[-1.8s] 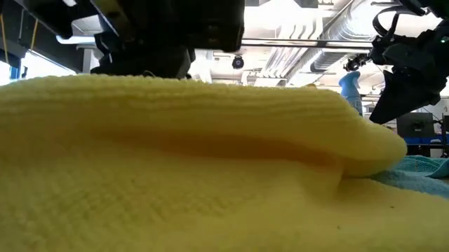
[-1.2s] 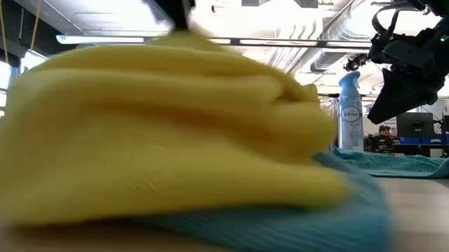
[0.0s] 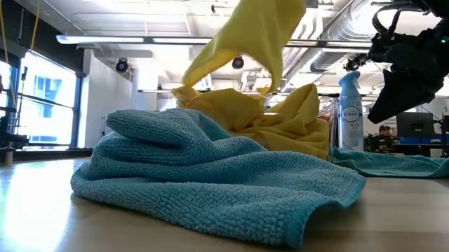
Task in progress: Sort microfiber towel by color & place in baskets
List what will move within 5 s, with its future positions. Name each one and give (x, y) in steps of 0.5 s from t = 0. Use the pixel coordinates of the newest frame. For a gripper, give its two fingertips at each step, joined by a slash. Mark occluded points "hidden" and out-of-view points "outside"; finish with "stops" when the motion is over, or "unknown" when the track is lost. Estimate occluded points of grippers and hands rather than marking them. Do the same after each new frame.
yellow microfiber towel: (254, 29) (274, 80) (278, 104) (278, 122) (275, 115) (271, 101) (274, 108) (276, 102) (275, 102) stops
robot's left gripper: outside (243, 15)/(243, 15) (276, 82)/(276, 82) (273, 143)/(274, 143) (274, 112)/(279, 108) (274, 74)/(279, 70) (302, 89)/(307, 79) (278, 85)/(285, 79) (279, 81)/(286, 76) (284, 76)/(285, 76) (290, 26)/(290, 26)

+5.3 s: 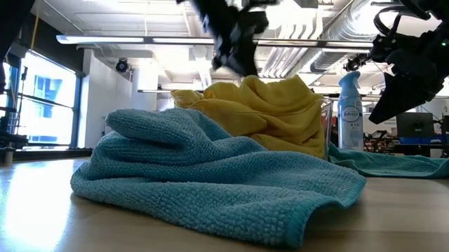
yellow microfiber towel: (272, 104) (274, 116) (274, 110) stops
teal microfiber towel: (389, 165) (389, 165) (389, 165) (389, 165) (389, 165) (386, 154) (382, 143) (379, 132) (272, 53) (224, 69) (219, 94)
robot's left gripper: (258, 82)/(258, 82) (254, 129)/(254, 129) (257, 82)/(257, 82) (197, 76)/(197, 76) (150, 67)/(150, 67) (143, 79)/(143, 79) (140, 77)/(140, 77) (134, 79)/(134, 79) (134, 78)/(134, 78) (134, 79)/(134, 79) (131, 81)/(131, 81)
robot's right gripper: (371, 121)/(373, 122) (370, 121)/(373, 122) (370, 121)/(373, 122) (370, 122)/(373, 124) (356, 120)/(356, 122) (358, 161)/(352, 153) (377, 179)/(375, 177) (364, 100)/(364, 100) outside (213, 25)/(213, 25) (218, 94)/(218, 94)

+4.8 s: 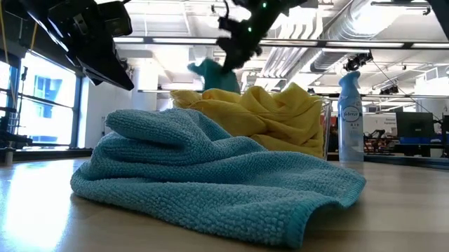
light blue microfiber towel: (210, 178) (210, 178) (210, 178) (210, 178) (210, 178) (210, 178) (210, 178) (210, 177) (209, 175) (190, 154) (178, 83)
robot's left gripper: (131, 82)/(131, 82) (131, 81)/(131, 81) (131, 81)/(131, 81) (131, 81)/(131, 81) (129, 84)/(129, 84) (137, 80)/(137, 80) (162, 57)/(162, 57) (175, 114)/(174, 113) (168, 161)/(164, 163) (177, 82)/(177, 82) outside
robot's right gripper: (222, 71)/(222, 71) (211, 125)/(211, 125) (214, 143)/(215, 143) (217, 107)/(223, 110) (243, 79)/(246, 81) (311, 62)/(312, 64) (337, 82)/(338, 83) (338, 74)/(339, 75) stops

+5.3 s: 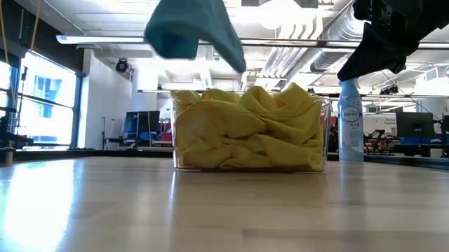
light blue microfiber towel: (194, 20) (202, 50) (232, 102) hidden hidden hidden hidden hidden hidden hidden hidden
robot's left gripper: outside (199, 2)/(199, 2) (233, 65)/(233, 65) (228, 116)/(229, 116) (221, 132)/(224, 132) (218, 91)/(222, 91) (235, 117)/(240, 116) (225, 134)/(230, 134) (219, 130)/(224, 130) (223, 101)/(227, 101) (200, 64)/(203, 62)
robot's right gripper: (339, 77)/(340, 78) (336, 90)/(336, 91) (337, 89)/(338, 90) (338, 91)/(339, 91) (340, 92)/(340, 92) (340, 92)/(340, 93) (340, 92)/(341, 93) stops

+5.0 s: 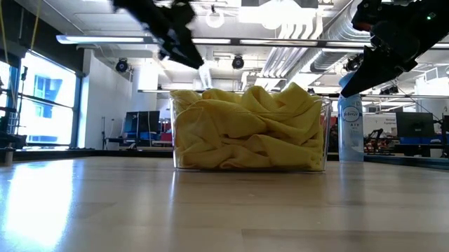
robot's left gripper: (200, 64)/(203, 62) (147, 52)/(147, 49) (125, 50)/(125, 50) (117, 51)/(117, 51) (110, 50)/(110, 50) stops
robot's right gripper: (343, 95)/(343, 95) (343, 95)/(343, 95) (342, 95)/(343, 95) (342, 95)/(343, 95) (343, 95)/(343, 95) (336, 105)/(337, 105) (342, 123)/(342, 123) (342, 83)/(342, 83) (359, 44)/(359, 44) (366, 48)/(366, 48) (365, 55)/(365, 55)

